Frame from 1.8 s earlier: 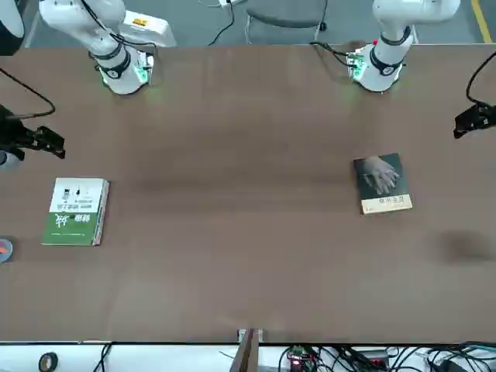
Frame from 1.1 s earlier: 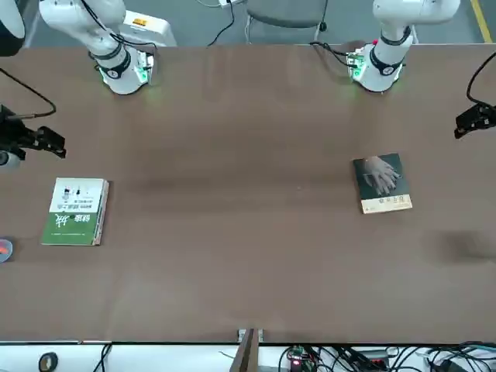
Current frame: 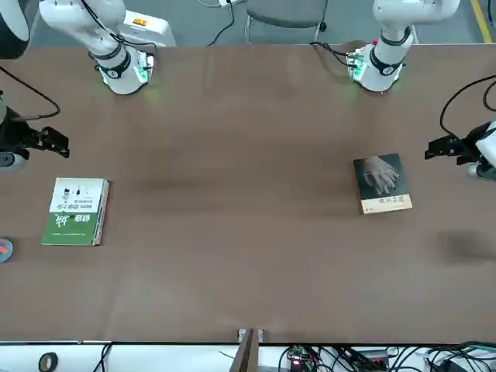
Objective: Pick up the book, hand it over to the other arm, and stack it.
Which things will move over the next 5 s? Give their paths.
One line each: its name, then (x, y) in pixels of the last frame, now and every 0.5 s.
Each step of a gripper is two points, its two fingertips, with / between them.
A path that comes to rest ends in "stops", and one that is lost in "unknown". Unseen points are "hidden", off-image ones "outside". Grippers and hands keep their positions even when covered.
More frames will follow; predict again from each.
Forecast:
right gripper: (425, 153)/(426, 159) (410, 161)/(412, 166) (411, 164)/(414, 168) (411, 166)/(417, 172) (406, 169)/(426, 180) (404, 170)/(422, 181) (403, 172)/(419, 182) (401, 174)/(416, 183) (400, 176)/(413, 185) (399, 177)/(411, 186) (398, 178)/(409, 187)

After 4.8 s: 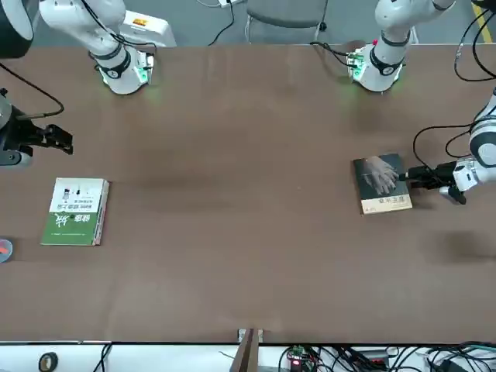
right gripper: (398, 177)/(410, 187) (398, 178)/(409, 188) (398, 179)/(407, 188) (397, 180)/(406, 189) (396, 180)/(404, 190) (395, 180)/(403, 190) (394, 181)/(401, 190) (393, 181)/(400, 190) stops

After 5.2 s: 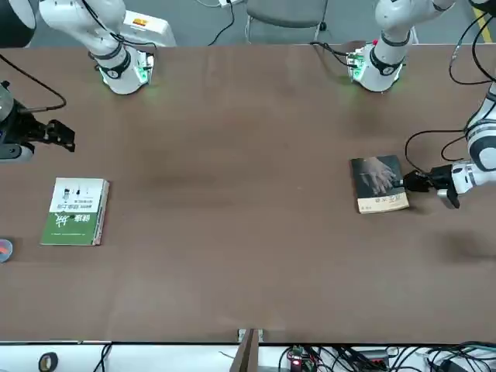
dark book with hands on cover: (380, 184) (379, 184) (378, 185) (375, 179) (364, 169) (335, 161) (293, 158) (252, 156) (221, 155) (198, 152) (182, 150)
left gripper: (75, 146)/(74, 152) (75, 146)/(74, 152) (75, 146)/(74, 152) (76, 146)/(75, 152) (77, 145)/(76, 151) (78, 144)/(77, 150) (81, 143)/(80, 148) (87, 141)/(85, 146) (90, 139)/(89, 144) (96, 139)/(95, 144) (102, 143)/(101, 148)
right gripper: (392, 184)/(396, 189) (392, 184)/(395, 189) (392, 184)/(395, 189) (391, 178)/(393, 184) (381, 169)/(384, 174) (354, 162)/(357, 167) (312, 158)/(315, 164) (269, 156)/(273, 161) (237, 155)/(240, 160) (213, 151)/(216, 157) (197, 149)/(200, 155)

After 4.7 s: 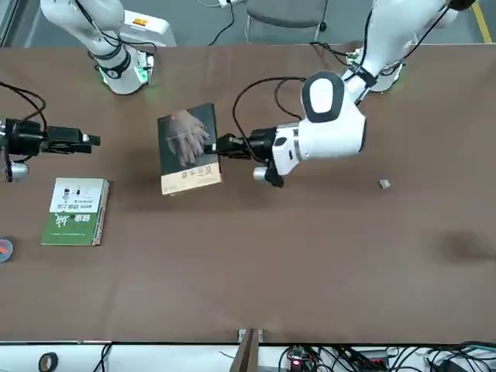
dark book with hands on cover: (189, 150) (177, 150) (166, 151) (157, 150) (149, 146) (148, 147) (146, 146) (144, 144) stops
left gripper: (100, 139)/(99, 144) (103, 146)/(103, 151) (107, 153)/(106, 157) (115, 153)/(114, 157) (109, 144)/(122, 154) (109, 144)/(123, 155) (109, 143)/(122, 157) (109, 141)/(121, 157) (111, 139)/(122, 157) (119, 138)/(129, 157) (128, 139)/(135, 154)
right gripper: (204, 149)/(207, 154) (193, 150)/(196, 155) (182, 151)/(185, 157) (173, 150)/(176, 155) (162, 144)/(165, 150) (162, 145)/(165, 151) (160, 144)/(163, 149) (158, 142)/(161, 147) (156, 140)/(159, 146) stops

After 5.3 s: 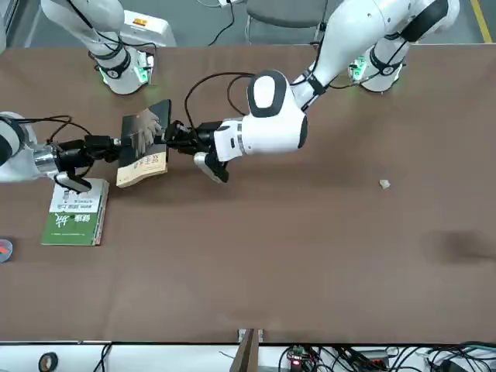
dark book with hands on cover: (144, 143) (143, 143) (134, 145) (119, 147) (96, 151) (82, 154) (72, 156) (62, 159) (53, 164) (55, 168) (56, 169)
left gripper: (132, 141)/(136, 150) (128, 139)/(133, 148) (117, 139)/(120, 148) (100, 140)/(103, 148) (77, 144)/(80, 151) (63, 148)/(66, 155) (54, 150)/(57, 157) (43, 153)/(46, 160) (33, 157)/(36, 164) (36, 162)/(39, 169) (37, 163)/(40, 170)
right gripper: (154, 139)/(157, 145) (153, 139)/(157, 145) (150, 135)/(162, 149) (148, 135)/(169, 156) (160, 148)/(184, 171) (203, 165)/(229, 187) (272, 173)/(298, 196) (328, 172)/(351, 194) (379, 177)/(401, 197) (416, 181)/(444, 198) (425, 165)/(454, 179)

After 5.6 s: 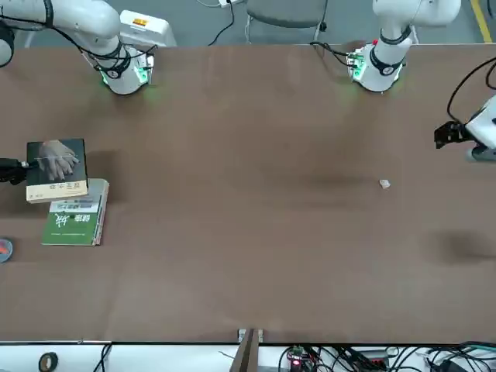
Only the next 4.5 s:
dark book with hands on cover: (57, 170) (57, 177) (57, 183) (57, 187) (56, 192) (57, 199) (59, 205) (64, 208) (68, 209) (69, 210)
left gripper: (38, 164)/(41, 171) (40, 170)/(42, 177) (40, 176)/(43, 182) (40, 179)/(43, 185) (40, 184)/(42, 190) (42, 190)/(43, 197) (44, 197)/(46, 202) (50, 200)/(51, 205) (54, 202)/(55, 207) (55, 202)/(56, 208)
right gripper: (437, 147)/(467, 157) (443, 136)/(474, 142) (443, 131)/(473, 133) (442, 136)/(474, 139) (437, 141)/(468, 146) (434, 143)/(465, 147) stops

